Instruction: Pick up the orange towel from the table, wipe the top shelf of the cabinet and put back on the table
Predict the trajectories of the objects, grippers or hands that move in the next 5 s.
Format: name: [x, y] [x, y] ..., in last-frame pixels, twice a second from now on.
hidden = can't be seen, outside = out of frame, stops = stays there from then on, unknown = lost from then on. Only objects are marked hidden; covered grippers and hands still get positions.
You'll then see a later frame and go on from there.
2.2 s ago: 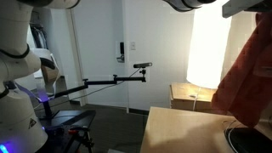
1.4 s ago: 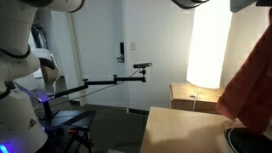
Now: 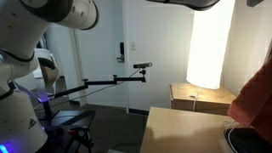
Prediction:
orange towel: [258, 100] [262, 112] [261, 116] [260, 120] [261, 113] [263, 106] [270, 109] [270, 109] hidden [270, 117] [263, 100]

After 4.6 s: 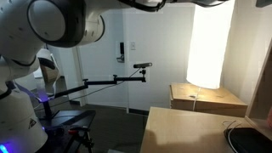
orange towel: [270, 117] [261, 95] [262, 107] [264, 120] hidden hidden [257, 96] [259, 107] [263, 119] [265, 126] [266, 127]

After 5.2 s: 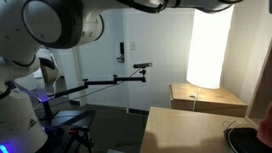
orange towel: [266, 127] [266, 127] [266, 127] [266, 127] [266, 127] [266, 129] [267, 132] [266, 134] [265, 136] [264, 138] [263, 138]

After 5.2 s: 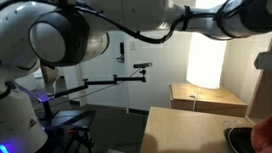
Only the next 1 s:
orange towel: [263, 138] [262, 142] [263, 144]

